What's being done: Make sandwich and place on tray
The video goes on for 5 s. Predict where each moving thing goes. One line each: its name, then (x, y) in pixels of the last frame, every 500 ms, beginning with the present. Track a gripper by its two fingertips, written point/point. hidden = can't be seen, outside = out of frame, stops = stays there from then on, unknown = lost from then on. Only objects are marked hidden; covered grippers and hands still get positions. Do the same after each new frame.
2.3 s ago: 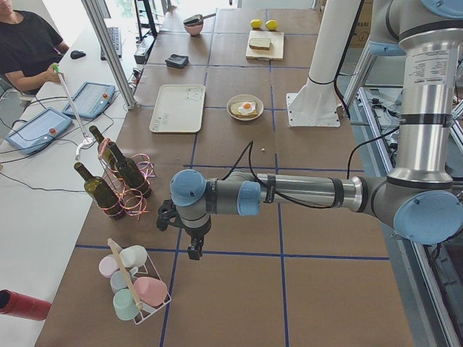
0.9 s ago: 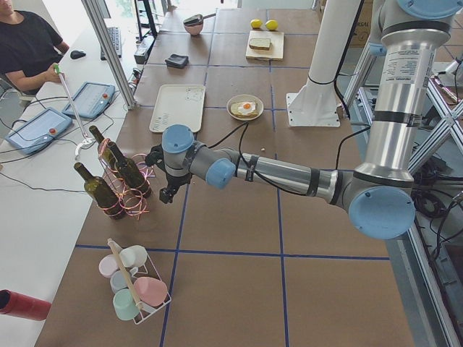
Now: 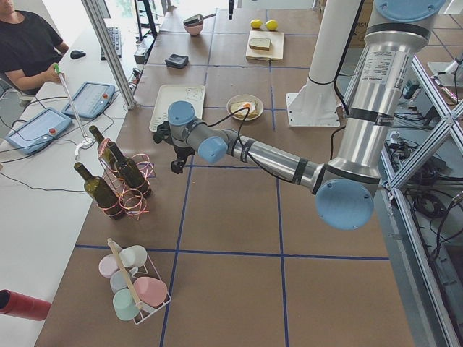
plain bread slice: (260, 43) (260, 43) (260, 43) (260, 43) (260, 43) (260, 43) (260, 43) (259, 43) (256, 41) (249, 55) (242, 71)
robot's left gripper: (181, 172)/(192, 155) (187, 161)/(197, 144) (195, 152)/(203, 135) stops
robot's right gripper: (232, 21)/(233, 16) (246, 32)/(246, 27) (257, 38)/(258, 32) (260, 40)/(261, 35) (261, 42)/(261, 38) (262, 43)/(262, 40) (262, 43)/(262, 41) (261, 43)/(261, 42) (258, 40)/(258, 39) (246, 44)/(246, 43) (239, 64)/(239, 64)

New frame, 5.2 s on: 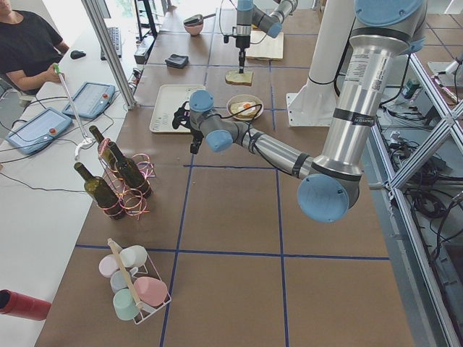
plain bread slice: (239, 77) (241, 87) (243, 97) (244, 104) (244, 104) hidden hidden hidden (244, 104) (239, 100) (234, 96)
round white plate: (245, 108) (245, 108) (245, 108) (245, 108) (245, 108) (245, 108) (245, 108) (245, 108) (245, 108) (241, 104) (237, 99)
bread slice with fried egg: (245, 109) (245, 109) (245, 109) (245, 109) (245, 109) hidden hidden hidden (245, 109) (240, 105) (236, 101)
robot's left gripper: (196, 152)/(203, 135) (196, 153)/(203, 136) (196, 153)/(203, 136) (196, 152)/(203, 135) (197, 141)/(203, 124) (221, 125)/(223, 110) (236, 123)/(237, 114) (243, 123)/(244, 116) (247, 123)/(247, 118) (247, 121)/(247, 118) (245, 115)/(245, 114)
robot's right gripper: (241, 75)/(241, 74) (244, 94)/(244, 94) (245, 100)/(245, 99) (245, 100)/(244, 98) (238, 89)/(238, 82) (230, 69)/(230, 61) (223, 50)/(223, 42) (221, 42)/(221, 35) (221, 41)/(220, 34) (220, 40)/(220, 33) (218, 37)/(218, 30)

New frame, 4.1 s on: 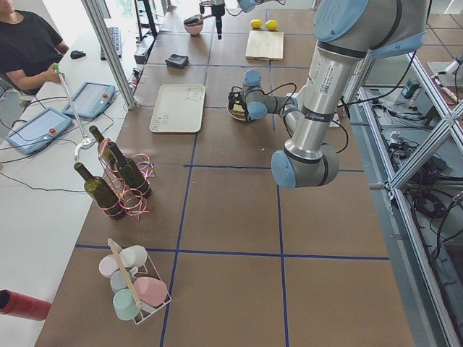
plain bread slice: (244, 104) (239, 100) (234, 95) (227, 91) (203, 90) (186, 91) (179, 95) (172, 100) stops
round white plate: (245, 108) (241, 103) (236, 99) (230, 95) (207, 93) (189, 94) (183, 98) (176, 103) stops
bread slice with fried egg: (245, 109) (240, 105) (235, 100) (228, 96) (205, 95) (188, 96) (181, 100) (174, 105) stops
robot's left gripper: (247, 123)/(247, 118) (247, 120)/(247, 119) (244, 114)/(244, 114) (232, 107)/(231, 107) (214, 100)/(213, 99) (202, 103)/(202, 103) (192, 109)/(192, 108) (189, 110)/(189, 110) (193, 115)/(186, 106) (197, 122)/(190, 107) (190, 126)/(191, 112)
robot's right gripper: (220, 41)/(220, 34) (220, 40)/(220, 33) (218, 36)/(218, 30) (218, 29)/(216, 21) (216, 18)/(213, 11) (218, 12)/(216, 7) (219, 10)/(217, 4) (219, 9)/(217, 4) (219, 9)/(217, 4) (223, 9)/(221, 4) (227, 7)/(227, 2)

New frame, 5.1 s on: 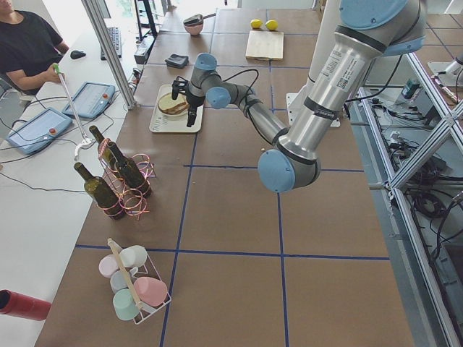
robot's left gripper: (188, 127)/(190, 113) (171, 148)/(181, 135) (170, 183)/(182, 168) (172, 212)/(184, 193) (187, 235)/(195, 212) (192, 243)/(199, 218) (194, 247)/(201, 222) (200, 255)/(207, 230) stops

